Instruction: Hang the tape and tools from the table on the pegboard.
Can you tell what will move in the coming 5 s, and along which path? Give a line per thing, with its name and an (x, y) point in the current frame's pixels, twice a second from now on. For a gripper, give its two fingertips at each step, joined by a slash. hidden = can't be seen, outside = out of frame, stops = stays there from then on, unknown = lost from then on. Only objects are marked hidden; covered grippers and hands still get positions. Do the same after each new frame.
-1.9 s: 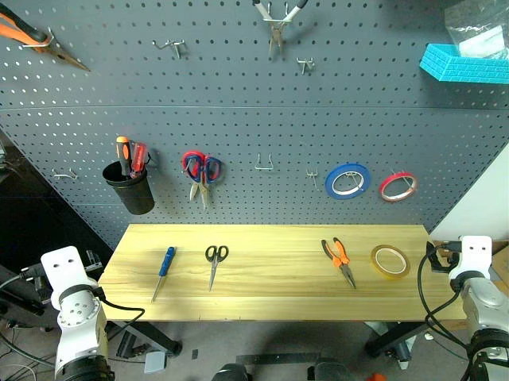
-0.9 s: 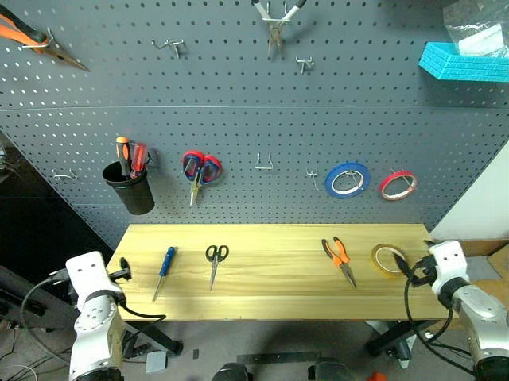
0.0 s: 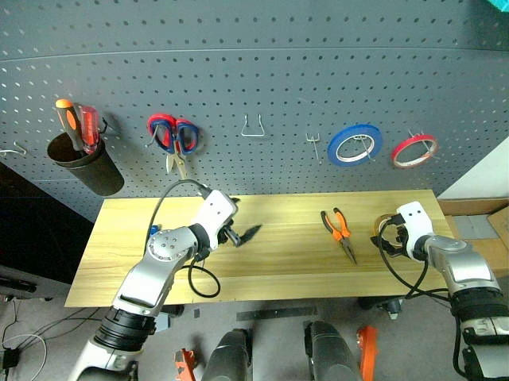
yellow tape roll: (391, 233) (390, 226) (391, 228) (363, 196) (336, 164) (318, 156) (310, 152) (302, 148) (293, 148) stops
orange and black pliers: (340, 234) (338, 229) (338, 229) (338, 228) (337, 228) (336, 228) (335, 227) (333, 227) (329, 225) (328, 225) (321, 224)
small black-handled scissors: (204, 241) (200, 237) (200, 237) (200, 237) (200, 237) (199, 237) (198, 237) (197, 237) (193, 239) stops
blue screwdriver: (149, 251) hidden hidden hidden hidden hidden hidden hidden hidden hidden (133, 254)
left gripper: (262, 225)/(239, 199) (278, 248)/(265, 213) (278, 251)/(267, 214) (267, 231)/(250, 199) (255, 212)/(233, 184) (250, 212)/(228, 184) (249, 223)/(232, 192) (248, 234)/(236, 201) (250, 237)/(237, 202) (248, 239)/(236, 206) (239, 248)/(223, 216)
right gripper: (372, 239)/(399, 224) (371, 237)/(394, 223) (377, 235)/(385, 228) (346, 212)/(353, 204) (315, 188)/(321, 179) (305, 194)/(314, 180) (309, 213)/(322, 191) (313, 232)/(330, 202) (317, 228)/(326, 201) (324, 230)/(332, 222) (320, 233)/(328, 227)

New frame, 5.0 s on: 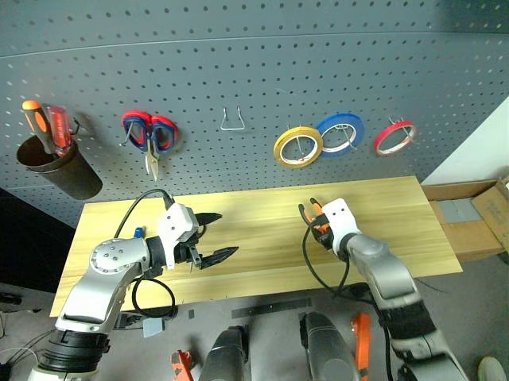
yellow tape roll: (297, 147) (301, 147) (302, 148) (305, 149) stops
orange and black pliers: (321, 224) (283, 168) (230, 98) (201, 66) (207, 77) (224, 92) (241, 107) (261, 113) stops
small black-handled scissors: (192, 240) (195, 238) (196, 238) (198, 236) (199, 236) stops
blue screwdriver: (133, 254) hidden (138, 250) (140, 248) (141, 248) (142, 247) (142, 246) hidden hidden (146, 243) (146, 244)
left gripper: (239, 248)/(223, 216) (219, 223)/(194, 199) (198, 205)/(168, 185) (204, 193)/(171, 174) (211, 187)/(177, 166) (212, 183)/(177, 161) (213, 183)/(180, 162) (208, 198)/(174, 182) (198, 227)/(161, 216) (200, 249)/(165, 238) (204, 242)/(176, 237)
right gripper: (320, 233)/(328, 227) (281, 182)/(291, 177) (229, 119)/(244, 111) (200, 86)/(216, 78) (201, 94)/(226, 76) (217, 107)/(241, 89) (235, 120)/(257, 103) (254, 133)/(285, 112) (244, 185)/(269, 160) (246, 231)/(263, 204) (244, 246)/(259, 215)

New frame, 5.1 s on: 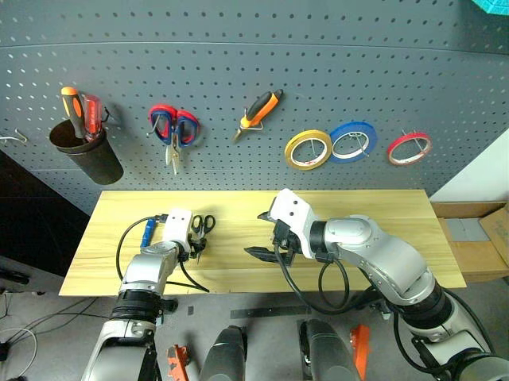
yellow tape roll: (308, 150) (307, 150) (311, 150) (312, 150) (311, 150) (308, 150) (306, 149) (306, 142) (303, 135) (300, 135) (305, 139)
orange and black pliers: (258, 114) (256, 114) (262, 113) (263, 113) (261, 114) (258, 114) (255, 114) (252, 105) (246, 97) (243, 97) (251, 101)
small black-handled scissors: (202, 234) (200, 233) (181, 211) (159, 154) (163, 149) (165, 148) (165, 144) (154, 136) (142, 130) (140, 132) (149, 133)
blue screwdriver: (146, 244) (145, 244) hidden (147, 242) (146, 243) (144, 244) (142, 245) (139, 241) (133, 244) (115, 232) (85, 179)
left gripper: (204, 240)/(178, 237) (198, 237)/(192, 237) (181, 221)/(177, 220) (163, 170)/(157, 168) (167, 163)/(160, 161) (164, 186)/(144, 183) (158, 222)/(115, 219) (150, 230)/(108, 228) (147, 234)/(118, 234) (121, 223)/(109, 223) (92, 170)/(77, 172)
right gripper: (244, 249)/(258, 217) (251, 243)/(263, 212) (271, 230)/(282, 194) (274, 222)/(283, 184) (274, 217)/(283, 179) (262, 216)/(276, 181) (247, 221)/(266, 193) (238, 227)/(258, 205) (233, 223)/(250, 206) (234, 211)/(250, 189) (236, 201)/(252, 165)

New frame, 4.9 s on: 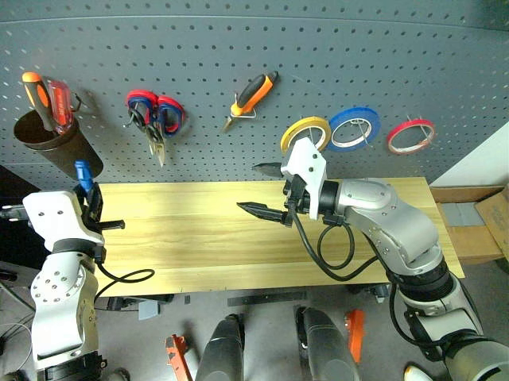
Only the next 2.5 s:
yellow tape roll: (305, 137) (305, 144) (304, 151) (298, 154) (292, 159) (288, 163)
orange and black pliers: (251, 99) (253, 107) (254, 115) (248, 120) (244, 127) (241, 134)
small black-handled scissors: (148, 133) (154, 137) (160, 141) (157, 146) (157, 151) (159, 157)
blue screwdriver: (90, 193) (67, 126) (44, 59) (59, 97) (74, 134) (89, 164)
left gripper: (96, 183)/(82, 185) (74, 117)/(56, 119) (52, 51)/(31, 52) (106, 94)/(83, 91) (170, 137)/(142, 129) (216, 183)/(184, 173)
right gripper: (236, 204)/(252, 167) (236, 191)/(253, 154) (235, 179)/(253, 141) (251, 184)/(270, 150) (270, 193)/(292, 161) (297, 195)/(321, 171)

